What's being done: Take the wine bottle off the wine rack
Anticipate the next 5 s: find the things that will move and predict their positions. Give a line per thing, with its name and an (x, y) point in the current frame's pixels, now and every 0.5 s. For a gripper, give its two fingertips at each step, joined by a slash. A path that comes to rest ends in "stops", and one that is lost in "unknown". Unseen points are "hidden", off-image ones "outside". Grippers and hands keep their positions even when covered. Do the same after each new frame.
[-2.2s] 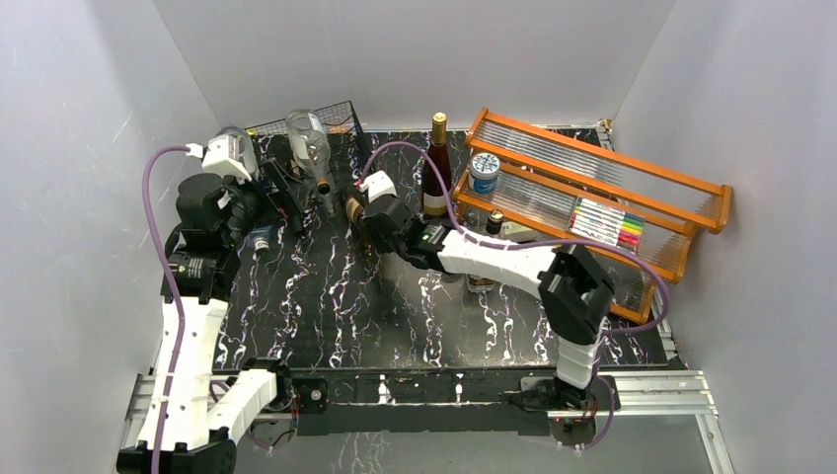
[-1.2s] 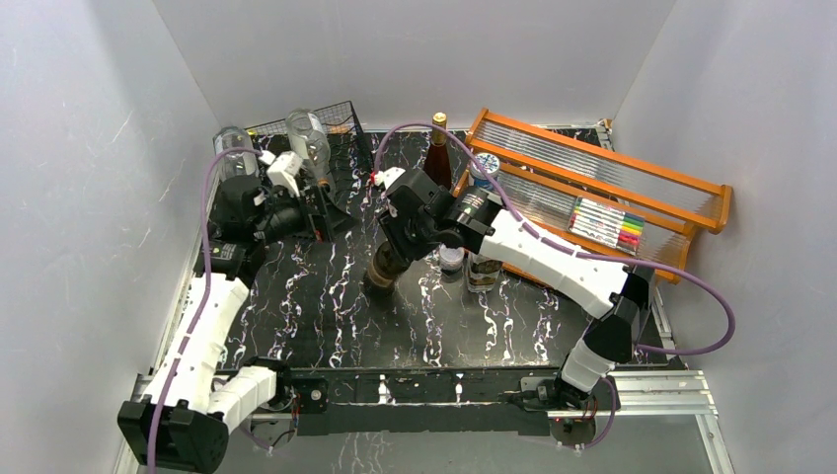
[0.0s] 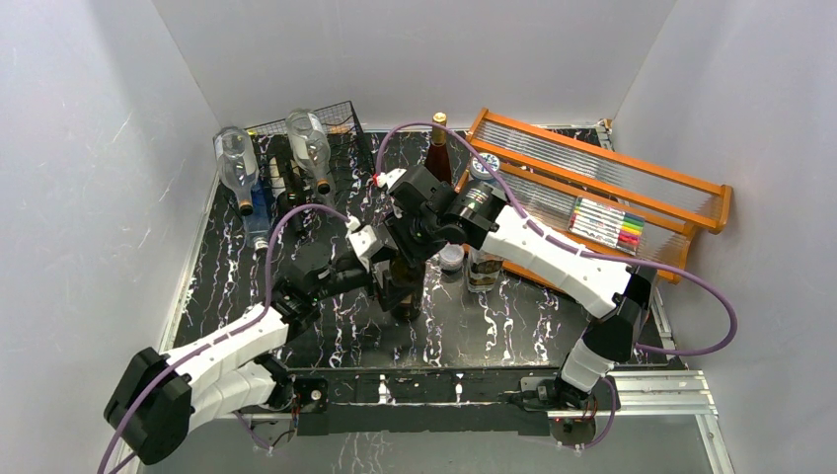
dark wine bottle with brown label: (405, 278) (404, 279) (410, 262) (415, 244) (420, 230) (424, 218) (428, 208) stops
robot's left gripper: (402, 254)/(419, 286) (405, 255)/(421, 280) (399, 250)/(417, 273) (406, 218)/(429, 236) (419, 188)/(443, 203) (420, 184)/(443, 199) (409, 177)/(440, 197) (342, 207)/(378, 215) (291, 231)/(329, 223) (262, 250)/(301, 238) (243, 263)/(276, 242)
robot's right gripper: (403, 260)/(415, 252) (403, 264)/(417, 254) (395, 231)/(432, 208) (458, 205)/(497, 183) (454, 211)/(493, 192) (453, 214)/(493, 195) (444, 217)/(484, 197) (426, 224)/(464, 204) (414, 225)/(451, 202) (418, 232)/(454, 208) (424, 235)/(459, 211)

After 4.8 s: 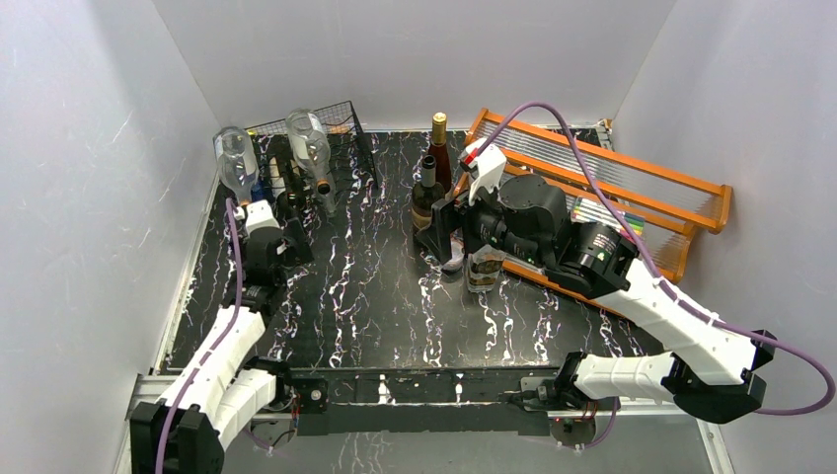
blue square bottle: (256, 208) (256, 208) (256, 208) (256, 208) (256, 209) (256, 212) (256, 219) (256, 229) (256, 239) (254, 252) (254, 264)
robot's left gripper: (259, 254)/(298, 242) (242, 267)/(275, 245) (245, 262)/(272, 241) (246, 259)/(267, 243) (253, 253)/(265, 244) (255, 261)/(264, 252) (260, 267)/(268, 258) (260, 276)/(266, 265) (253, 283)/(259, 271) (250, 296)/(256, 282) (251, 301)/(260, 288)
robot's right gripper: (418, 232)/(454, 209) (425, 236)/(460, 211) (429, 236)/(464, 211) (430, 236)/(465, 211) (430, 235)/(465, 210) (428, 237)/(463, 212) (410, 245)/(441, 216) (393, 255)/(418, 221) (382, 263)/(403, 228) (356, 275)/(373, 237) (319, 299)/(326, 257)

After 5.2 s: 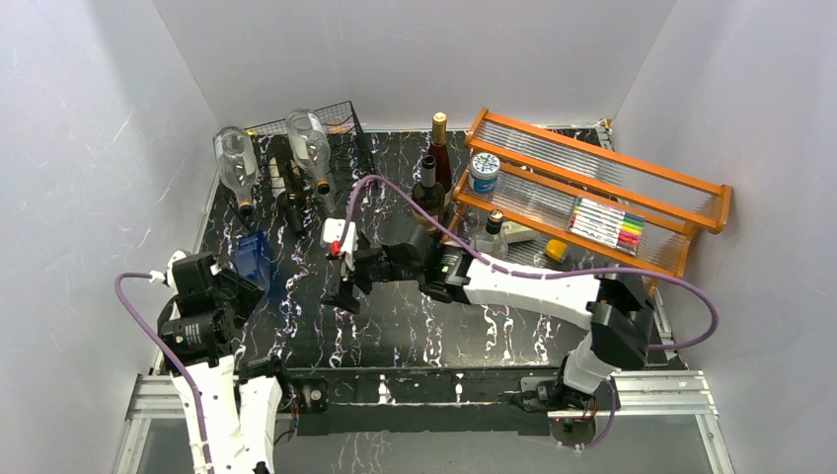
blue square bottle: (255, 268) (264, 273) (270, 276) (276, 278) (281, 280) (301, 275) (337, 261) (373, 248) (401, 244) (418, 244) (425, 242)
robot's left gripper: (251, 301)/(259, 288) (254, 306)/(264, 294) (259, 311)/(269, 300) (255, 307)/(266, 295) (237, 293)/(273, 263) (210, 257)/(255, 236) (221, 232)/(273, 239) (229, 206)/(278, 205) (247, 195)/(295, 196) (248, 198)/(295, 200) (253, 199)/(299, 201)
robot's right gripper: (319, 299)/(326, 257) (294, 303)/(296, 262) (271, 305)/(270, 264) (264, 301)/(263, 265) (268, 299)/(271, 264) (290, 280)/(304, 249) (321, 250)/(343, 227) (366, 229)/(390, 213) (393, 235)/(418, 219) (410, 231)/(435, 216) (415, 233)/(439, 217)

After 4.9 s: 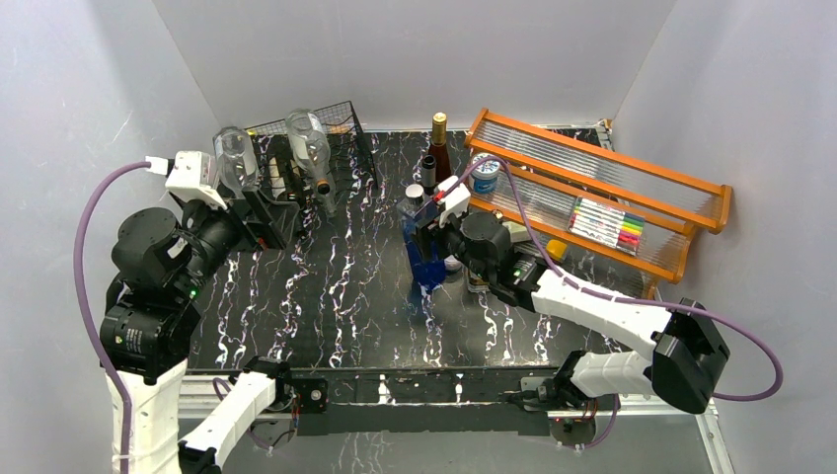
robot's left gripper: (251, 199)/(297, 201) (256, 199)/(301, 201) (263, 200)/(306, 202) (275, 212)/(316, 210) (271, 231)/(314, 226) (225, 213)/(268, 205) (229, 207)/(265, 192) (233, 204)/(255, 187) (246, 201)/(261, 187) (251, 198)/(259, 190) (253, 199)/(259, 190)
robot's right gripper: (412, 231)/(436, 216) (417, 234)/(442, 218) (418, 231)/(451, 208) (423, 210)/(459, 184) (442, 207)/(479, 179) (461, 215)/(499, 186) (472, 214)/(512, 186) stops

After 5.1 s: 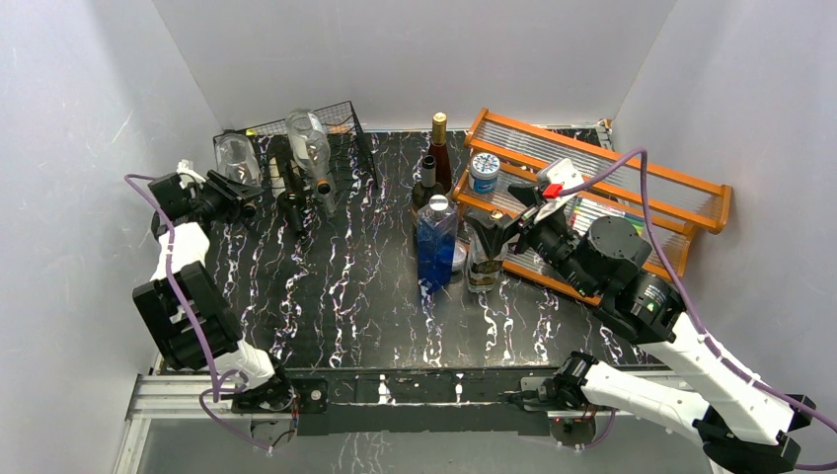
clear round glass bottle: (239, 168) (232, 158) (249, 147) (291, 155) (324, 190) (333, 235) (340, 265) (348, 284) (356, 302) (348, 298) (347, 297)
robot's left gripper: (255, 199)/(259, 189) (248, 188)/(251, 177) (255, 178)/(259, 169) (312, 192)/(319, 187) (324, 245)/(332, 240) (339, 285)/(348, 279) (335, 305)/(344, 298) (322, 321)/(332, 312) (325, 314)/(331, 299) (326, 305)/(328, 289) (326, 302)/(326, 285)
robot's right gripper: (469, 213)/(509, 186) (469, 215)/(509, 187) (463, 211)/(502, 184) (450, 198)/(490, 170) (403, 189)/(437, 158) (372, 199)/(401, 164) (350, 276)/(359, 231) (345, 310)/(342, 267) (327, 317)/(330, 284) (316, 313)/(322, 286) (307, 305)/(316, 278)

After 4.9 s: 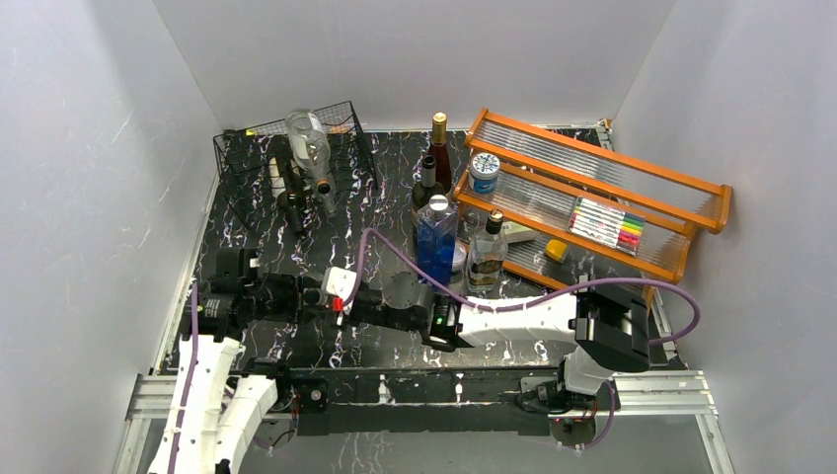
clear round glass bottle: (347, 297) (347, 297) (345, 298) (352, 299) (381, 304) (432, 297) (443, 293) (458, 293) (462, 292) stops
robot's left gripper: (326, 303)/(326, 287) (325, 301)/(325, 285) (322, 304)/(321, 280) (312, 308)/(316, 263) (263, 288)/(282, 247) (240, 257)/(277, 233) (257, 224)/(299, 213) (269, 226)/(309, 216) (282, 230)/(319, 217) (294, 244)/(331, 234) (292, 251)/(327, 237)
robot's right gripper: (307, 308)/(314, 284) (302, 299)/(311, 274) (301, 296)/(308, 280) (311, 292)/(318, 277) (342, 286)/(350, 271) (398, 280)/(409, 266) (428, 276)/(440, 264) (445, 269)/(458, 259) (434, 264)/(471, 238) (441, 246)/(483, 219) (446, 244)/(489, 216)

